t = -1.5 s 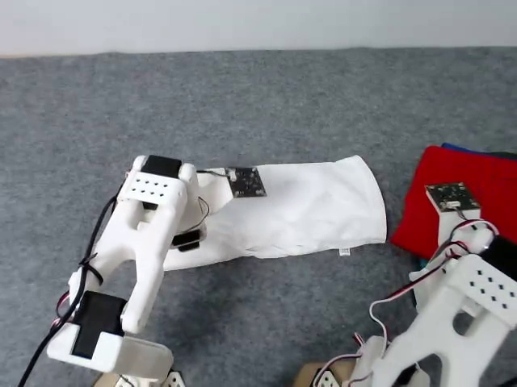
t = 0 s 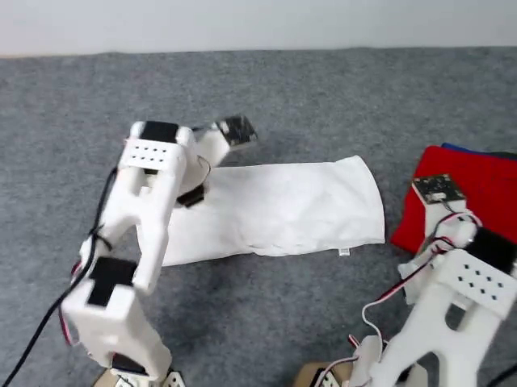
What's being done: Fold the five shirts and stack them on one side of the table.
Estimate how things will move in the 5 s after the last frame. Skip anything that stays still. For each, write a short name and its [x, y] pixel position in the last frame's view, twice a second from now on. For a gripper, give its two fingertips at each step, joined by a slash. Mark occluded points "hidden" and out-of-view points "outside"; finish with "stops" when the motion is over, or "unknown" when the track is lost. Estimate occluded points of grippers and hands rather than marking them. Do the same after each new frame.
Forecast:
white shirt: [255, 213] [255, 213] [255, 213] [255, 213] [255, 213] [248, 213] [229, 213] [212, 213] [198, 214] stops
left gripper: [192, 206]/[189, 198] [145, 209]/[140, 204] [97, 212]/[91, 210] [50, 214]/[42, 216] [50, 214]/[42, 216] [51, 216]/[43, 217] [53, 219]/[45, 220] [53, 220]/[45, 222] [54, 222]/[46, 223] [63, 247]/[55, 248] [65, 252]/[57, 253]
right gripper: [414, 270]/[425, 272] [392, 246]/[408, 247] [371, 222]/[392, 223] [350, 198]/[375, 198] [357, 208]/[372, 207] [341, 204]/[347, 203] [289, 197]/[295, 195] [231, 197]/[237, 194] [178, 203]/[183, 199] [151, 206]/[156, 202] [147, 210]/[159, 198]

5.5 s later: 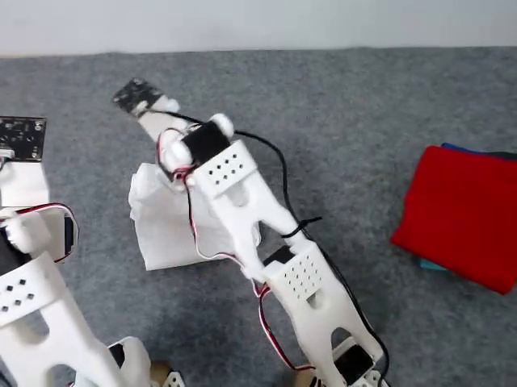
left gripper: [65, 252]/[57, 254] [67, 255]/[59, 256] [68, 255]/[60, 257] [68, 256]/[60, 257] [68, 256]/[60, 257] [68, 256]/[60, 257] [68, 256]/[60, 257] [68, 256]/[60, 257] [81, 251]/[72, 251] [114, 226]/[103, 225] [148, 198]/[132, 193]
right gripper: [177, 186]/[192, 175] [183, 211]/[196, 201] [174, 218]/[186, 208] [167, 236]/[177, 226] [172, 226]/[183, 215] [171, 231]/[182, 221] [166, 244]/[176, 235] [195, 215]/[207, 206] [219, 179]/[233, 170] [226, 172]/[242, 162] [228, 173]/[244, 162]

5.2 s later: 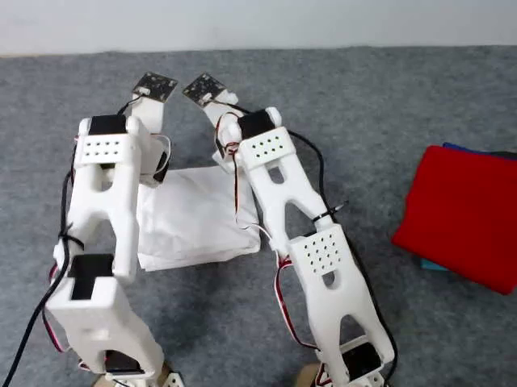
left gripper: [159, 188]/[141, 182] [154, 198]/[139, 193] [148, 204]/[136, 199] [143, 197]/[136, 194] [143, 193]/[138, 192] [149, 185]/[144, 183] [154, 180]/[149, 178] [156, 187]/[151, 186] [157, 195]/[152, 194] [153, 194]/[148, 193] [145, 182]/[140, 180]
right gripper: [227, 172]/[243, 161] [237, 172]/[254, 162] [244, 171]/[261, 162] [237, 170]/[253, 162] [230, 180]/[240, 174] [235, 176]/[242, 172] [238, 174]/[244, 170] [238, 175]/[244, 172] [238, 176]/[244, 173] [247, 171]/[253, 168] [253, 163]/[258, 159]

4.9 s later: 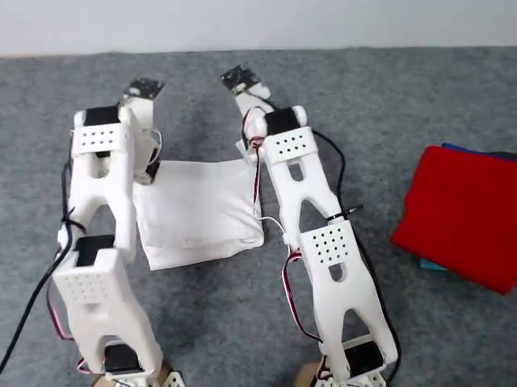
left gripper: [145, 185]/[140, 183] [147, 173]/[141, 170] [148, 172]/[131, 166] [117, 166]/[98, 162] [64, 175]/[42, 176] outside outside outside outside outside outside
right gripper: [253, 164]/[258, 160] [251, 159]/[258, 155] [249, 161]/[261, 154] [248, 168]/[261, 162] [235, 197]/[247, 190] [208, 232]/[218, 224] [183, 243]/[192, 234] [150, 259]/[158, 250] [146, 235]/[154, 227] [146, 233]/[154, 224] [141, 253]/[148, 244]

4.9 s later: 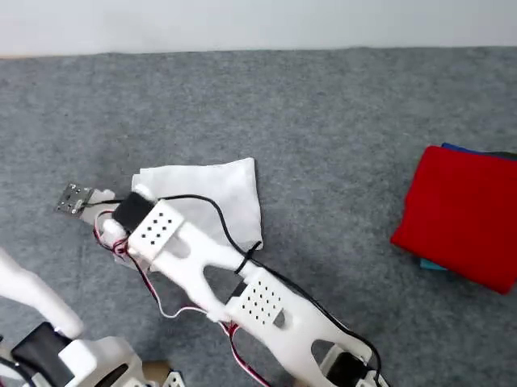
white shirt: [196, 214] [196, 214] [196, 214] [196, 214] [196, 214] [208, 212] [222, 210] [237, 208] [255, 194] [274, 177] [274, 177]
left gripper: outside outside outside [10, 230]/[0, 235] [16, 240]/[0, 245] [18, 243]/[0, 248] [18, 243]/[0, 248] [18, 243]/[0, 248] [18, 244]/[1, 249] stops
right gripper: [138, 263]/[145, 254] [152, 214]/[161, 206] [229, 209]/[242, 202] [241, 231]/[259, 227] [237, 227]/[252, 224] [252, 220]/[263, 218] [271, 214]/[280, 212] [291, 208]/[298, 206] [307, 186]/[315, 183] [322, 161]/[331, 156] [320, 150]/[337, 145]

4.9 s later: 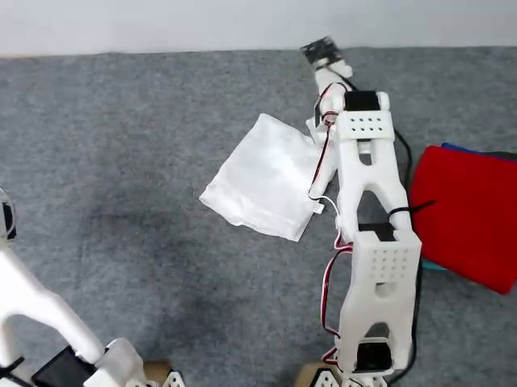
white shirt: [274, 177] [274, 177] [274, 177] [274, 177] [274, 177] [273, 177] [272, 177] [272, 177] [265, 178] [300, 174] [362, 171]
left gripper: [19, 245]/[2, 250] [33, 239]/[14, 244] [33, 239]/[14, 244] [37, 242]/[17, 247] [39, 244]/[19, 249] [39, 244]/[19, 249] [39, 244]/[19, 249] [39, 244]/[19, 249] [39, 244]/[19, 249] [43, 248]/[23, 254] [46, 252]/[27, 257]
right gripper: [321, 144]/[337, 138] [317, 173]/[339, 173] [302, 185]/[325, 188] [295, 192]/[318, 196] [296, 195]/[318, 199] [302, 192]/[320, 196] [301, 191]/[310, 193] [303, 190]/[309, 191] [296, 188]/[302, 189] [332, 171]/[337, 172] [387, 151]/[392, 152]

